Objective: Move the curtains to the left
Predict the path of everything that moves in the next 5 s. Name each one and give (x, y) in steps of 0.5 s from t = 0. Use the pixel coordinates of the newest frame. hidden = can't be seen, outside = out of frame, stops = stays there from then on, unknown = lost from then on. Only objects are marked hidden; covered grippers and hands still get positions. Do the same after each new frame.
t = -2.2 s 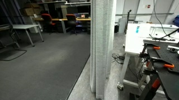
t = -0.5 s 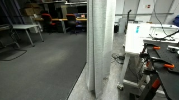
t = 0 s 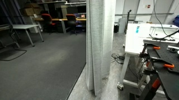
light gray curtain: (99, 44) (99, 44) (94, 45) (90, 46) (86, 46) (83, 46) (81, 45) (80, 45) (82, 45) stops

